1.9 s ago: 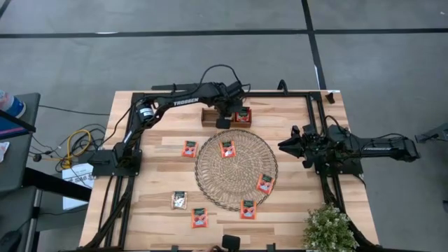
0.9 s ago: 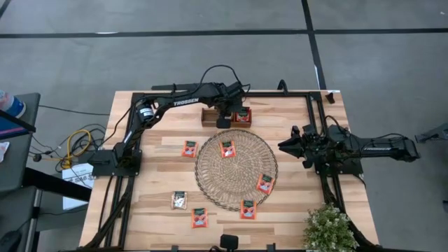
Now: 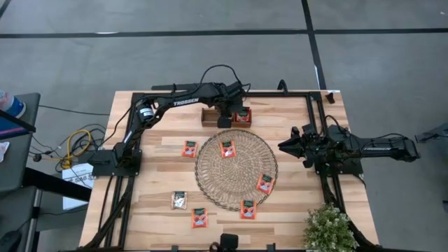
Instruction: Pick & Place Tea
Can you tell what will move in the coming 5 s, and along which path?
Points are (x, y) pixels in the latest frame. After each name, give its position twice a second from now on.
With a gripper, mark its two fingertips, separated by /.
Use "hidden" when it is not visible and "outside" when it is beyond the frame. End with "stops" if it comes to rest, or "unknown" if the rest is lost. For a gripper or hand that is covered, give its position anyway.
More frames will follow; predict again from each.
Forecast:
robot's left gripper: (230, 110)/(229, 113) (225, 99)/(225, 106) (198, 132)/(201, 139) (188, 164)/(189, 172) (176, 184)/(176, 191) (180, 188)/(181, 195) (181, 189)/(181, 196) (182, 186)/(182, 193) (182, 186)/(183, 191) (183, 186)/(183, 189) (183, 182)/(183, 182)

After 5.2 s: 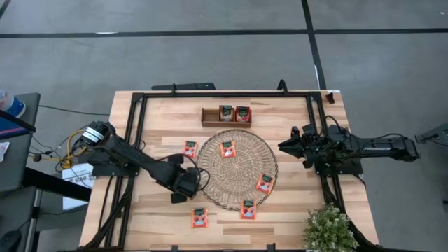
robot's left gripper: (182, 177)/(182, 177) (200, 144)/(200, 144) (222, 109)/(222, 109) (231, 106)/(231, 106) (228, 104)/(228, 104) (227, 108)/(227, 108) (228, 108)/(228, 108) (229, 110)/(229, 110) (228, 109)/(228, 109) (230, 110)/(229, 112) (222, 95)/(221, 99)

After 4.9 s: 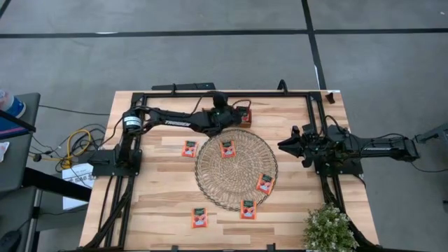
robot's left gripper: (223, 97)/(222, 102) (209, 120)/(211, 124) (188, 153)/(190, 156) (189, 165)/(191, 168) (186, 164)/(188, 168) (179, 158)/(181, 161) stops
robot's right gripper: (278, 147)/(277, 145) (279, 147)/(278, 144) (281, 153)/(279, 150) (276, 174)/(276, 171) (270, 184)/(270, 181) (266, 183)/(267, 177) stops

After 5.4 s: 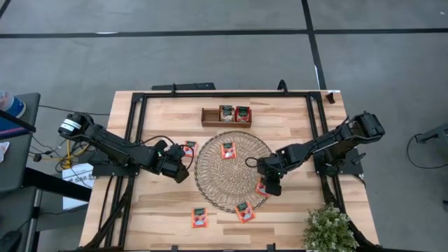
orange tea bag: (265, 187) (264, 186) (264, 186) (262, 178) (260, 168) (256, 159) (246, 154) (236, 150) (230, 149) (228, 151) (223, 152)
robot's left gripper: (180, 157)/(182, 160) (180, 157)/(182, 161) (181, 157)/(183, 161) (181, 157)/(183, 161) (181, 156)/(183, 160) (195, 162)/(197, 166) (215, 141)/(217, 145) (222, 139)/(223, 143) (221, 138)/(224, 145) (219, 139)/(223, 151) (215, 144)/(219, 157)
robot's right gripper: (266, 184)/(267, 179) (266, 184)/(267, 180) (267, 182)/(267, 178) (267, 180)/(267, 179) (266, 173)/(266, 173) (251, 155)/(251, 155) (239, 150)/(239, 150) (237, 151)/(237, 151) (235, 150)/(235, 150) (236, 151)/(236, 151) (227, 155)/(227, 155)

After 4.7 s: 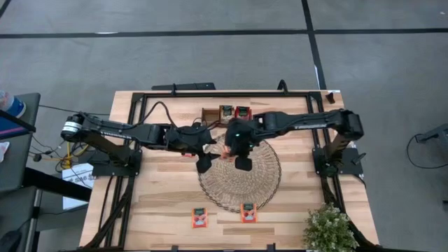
orange tea bag: (227, 152) (222, 153) (221, 153) (220, 152) (219, 152) (217, 151) (215, 147) (213, 142) (211, 137) (213, 111) (215, 108)
robot's left gripper: (217, 142)/(221, 155) (215, 144)/(219, 157) (213, 141)/(217, 153) (208, 141)/(213, 153) (214, 140)/(218, 152) (216, 145)/(217, 147) (216, 146)/(216, 146) (216, 142)/(216, 142) (212, 133)/(212, 133) (212, 105)/(212, 105) (214, 105)/(214, 105)
robot's right gripper: (232, 155)/(232, 155) (226, 154)/(226, 154) (223, 153)/(223, 153) (223, 151)/(223, 151) (220, 151)/(220, 151) (220, 151)/(220, 151) (220, 151)/(220, 150) (228, 144)/(228, 140) (247, 132)/(247, 127) (256, 137)/(257, 133) (262, 133)/(263, 129)

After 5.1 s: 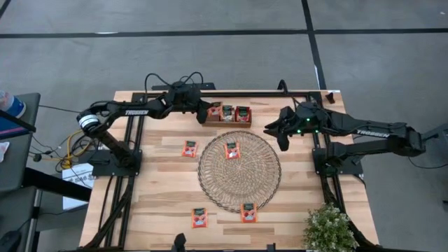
robot's left gripper: (213, 104)/(213, 104) (208, 102)/(208, 102) (210, 102)/(210, 102) (208, 104)/(208, 104) (208, 104)/(208, 104) (209, 107)/(209, 107) (209, 106)/(209, 106) (208, 98)/(211, 102) (211, 118)/(211, 122) (199, 136)/(202, 140) (187, 136)/(189, 141)

